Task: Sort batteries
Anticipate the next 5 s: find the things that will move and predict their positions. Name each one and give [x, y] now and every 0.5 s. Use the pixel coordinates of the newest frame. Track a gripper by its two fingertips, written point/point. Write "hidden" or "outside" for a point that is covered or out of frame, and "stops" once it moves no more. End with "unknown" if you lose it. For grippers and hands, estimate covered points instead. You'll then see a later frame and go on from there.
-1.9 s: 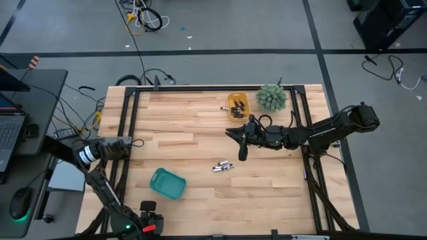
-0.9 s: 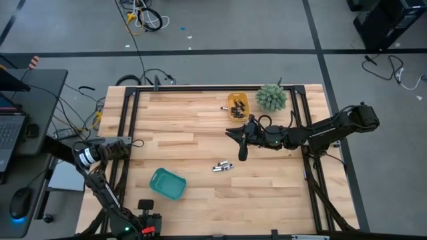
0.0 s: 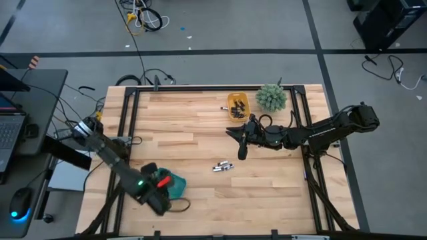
robot's left gripper: [164, 185]/[164, 186] [169, 178]/[169, 178] [164, 179]/[164, 179] [162, 180]/[162, 180] [161, 179]/[163, 181] [159, 177]/[163, 181] [165, 176]/[167, 181] [171, 163]/[173, 168] [177, 138]/[179, 143] [182, 128]/[183, 134] [191, 126]/[192, 132]
robot's right gripper: [226, 132]/[227, 130] [226, 132]/[227, 130] [226, 132]/[227, 130] [226, 132]/[227, 130] [226, 132]/[227, 130] [226, 131]/[227, 129] [226, 122]/[227, 120] [228, 121]/[228, 119] [240, 121]/[241, 119] [246, 120]/[247, 118] [236, 138]/[236, 136]

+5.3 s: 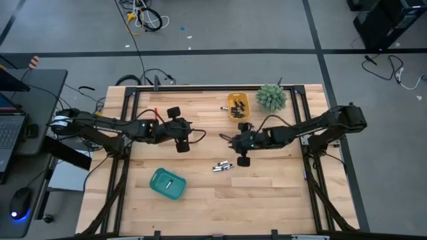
silver battery: [223, 163] [223, 163] [223, 163] [223, 163] [223, 163] [222, 163] [221, 161] [219, 159] [211, 145] [207, 141] [205, 142]
robot's left gripper: [192, 123]/[194, 128] [195, 123]/[196, 128] [197, 125]/[198, 130] [198, 124]/[199, 130] [198, 124]/[199, 130] [198, 125]/[199, 130] [198, 125]/[199, 130] [198, 126]/[199, 131] [202, 144]/[201, 150] [205, 138]/[205, 144] [205, 140]/[205, 142]
robot's right gripper: [229, 147]/[229, 144] [224, 161]/[224, 156] [223, 164]/[222, 158] [223, 166]/[222, 160] [223, 161]/[222, 156] [222, 161]/[221, 155] [220, 163]/[219, 157] [219, 160]/[219, 159] [210, 145]/[210, 144] [206, 143]/[206, 142] [206, 143]/[206, 142]

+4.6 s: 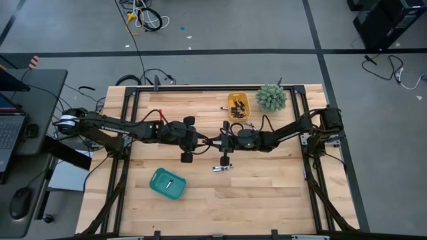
robot's left gripper: [205, 138]/[205, 144] [205, 141]/[205, 142] [202, 142]/[202, 143] [183, 153]/[183, 153] [164, 176]/[163, 177] [159, 177]/[159, 178] [160, 177]/[160, 179] [162, 176]/[161, 178] [164, 174]/[163, 176] stops
robot's right gripper: [206, 143]/[206, 142] [206, 143]/[206, 142] [205, 150]/[206, 142] [209, 150]/[210, 143] [211, 151]/[211, 144] stops

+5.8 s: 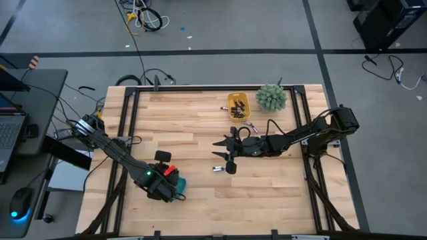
silver and pink battery: [254, 129] hidden hidden hidden hidden hidden hidden hidden hidden hidden [215, 146]
robot's left gripper: [166, 170]/[166, 174] [167, 169]/[166, 174] [166, 172]/[165, 178] [188, 158]/[186, 163] [201, 145]/[199, 151] [200, 131]/[201, 137] [200, 130]/[200, 136] [200, 130]/[200, 136] [200, 136]/[200, 141] [202, 146]/[202, 152] [208, 145]/[208, 151]
robot's right gripper: [212, 153]/[213, 146] [212, 153]/[213, 146] [213, 151]/[214, 144] [228, 140]/[231, 133] [251, 134]/[255, 129] [255, 129]/[259, 126] [253, 133]/[257, 129] [253, 135]/[254, 134] [250, 144]/[250, 144] [224, 151]/[224, 151] [216, 148]/[216, 148]

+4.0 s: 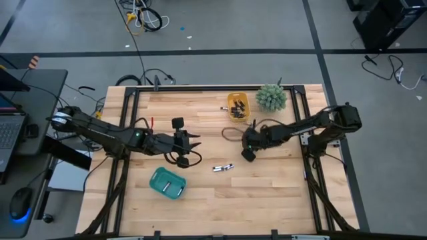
silver and pink battery: hidden hidden [215, 146] [214, 144] [214, 143] [215, 142] [207, 144] hidden hidden hidden [167, 181]
robot's left gripper: [200, 136]/[200, 141] [202, 146]/[202, 152] [208, 145]/[208, 151] [212, 140]/[212, 146] [216, 139]/[216, 144] [217, 140]/[217, 141] [212, 136]/[212, 136] [177, 169]/[177, 170] [167, 176]/[167, 178] [168, 173]/[168, 177] [184, 156]/[184, 160]
robot's right gripper: [250, 144]/[250, 144] [224, 151]/[224, 151] [216, 148]/[216, 148] [215, 147]/[215, 147] [215, 144]/[215, 144] [215, 144]/[215, 144] [215, 145]/[216, 141] [219, 143]/[220, 138] [218, 142]/[220, 137] [220, 137]/[222, 133] [236, 126]/[239, 123]

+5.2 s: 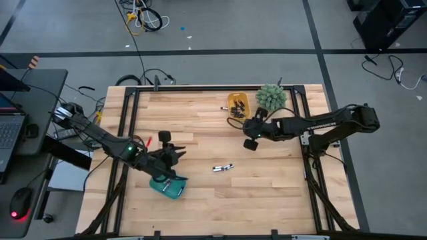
silver battery: hidden [248, 123] [248, 123] [248, 123] [248, 123] [248, 124] [248, 125] [246, 126] [243, 129] [236, 137] [229, 145]
robot's left gripper: [185, 147]/[186, 151] [186, 145]/[186, 149] [186, 145]/[186, 149] [186, 145]/[186, 149] [186, 145]/[186, 149] [186, 145]/[187, 149] [186, 145]/[187, 149] [186, 145]/[187, 149] [187, 145]/[187, 149] [190, 152]/[190, 156] [206, 153]/[206, 157]
robot's right gripper: [243, 128]/[245, 124] [251, 129]/[252, 126] [250, 126]/[251, 122] [249, 125]/[251, 122] [249, 126]/[252, 121] [248, 128]/[251, 122] [248, 127]/[251, 122] [245, 130]/[248, 125] [244, 134]/[246, 131] [240, 140]/[240, 139] [230, 148]/[230, 147]

